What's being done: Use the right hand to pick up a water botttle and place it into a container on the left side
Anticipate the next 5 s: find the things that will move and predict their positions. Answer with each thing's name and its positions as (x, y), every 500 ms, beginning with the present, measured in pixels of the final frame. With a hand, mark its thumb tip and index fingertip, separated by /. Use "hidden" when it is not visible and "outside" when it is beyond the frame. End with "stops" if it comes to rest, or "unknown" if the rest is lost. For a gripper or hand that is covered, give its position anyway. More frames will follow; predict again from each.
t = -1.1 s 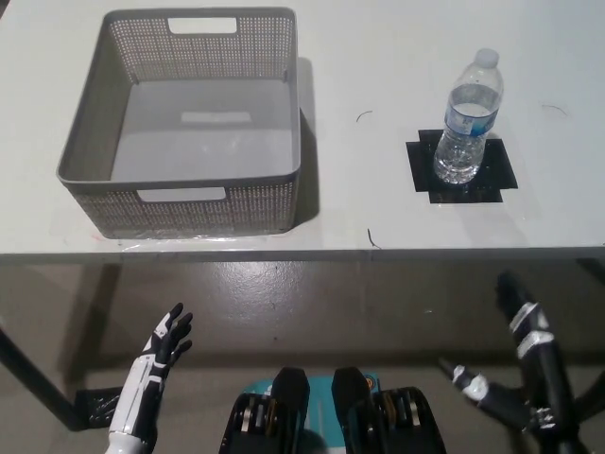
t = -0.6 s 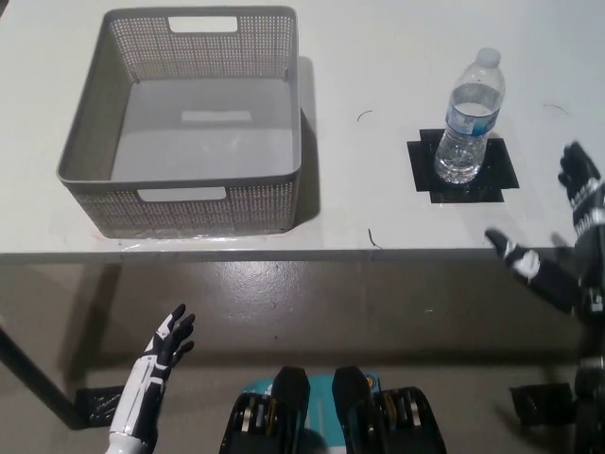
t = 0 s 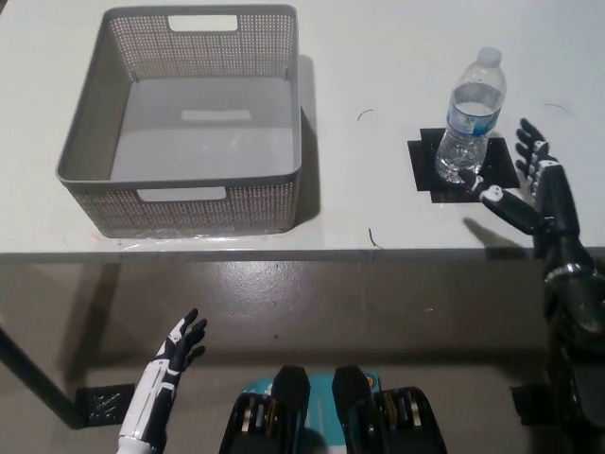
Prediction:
clear plastic water bottle: (471, 120) (471, 120) (471, 120) (468, 116) (465, 105) (458, 73) (364, 5) (210, 4) (223, 38) (239, 62) (259, 112)
left robot hand: (202, 323)/(196, 310) (205, 328)/(198, 316) (209, 330)/(202, 318) (211, 332)/(204, 320) (212, 334)/(205, 322) (212, 337)/(206, 324) (216, 341)/(211, 329) (226, 342)/(221, 330) (231, 331)/(226, 319) (239, 327)/(235, 315) (252, 322)/(249, 308)
right robot hand: (460, 172)/(523, 120) (452, 170)/(506, 133) (443, 159)/(498, 126) (432, 138)/(490, 117) (431, 116)/(488, 109) (425, 78)/(486, 75) (332, 2)/(398, 0) (182, 2)/(249, 0) (194, 52)/(255, 15) (210, 85)/(268, 35) (223, 99)/(268, 30)

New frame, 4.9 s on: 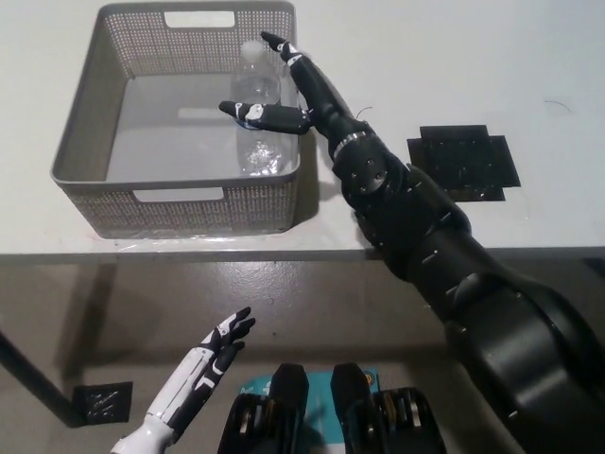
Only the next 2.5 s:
left robot hand: (251, 322)/(249, 308) (256, 322)/(254, 309) (255, 327)/(253, 314) (243, 326)/(240, 314) (222, 322)/(217, 310) (194, 324)/(187, 312)
right robot hand: (220, 106)/(263, 34) (241, 54)/(303, 2) (335, 92)/(393, 1) (404, 228)/(463, 137) (429, 333)/(482, 249) (437, 374)/(483, 294)

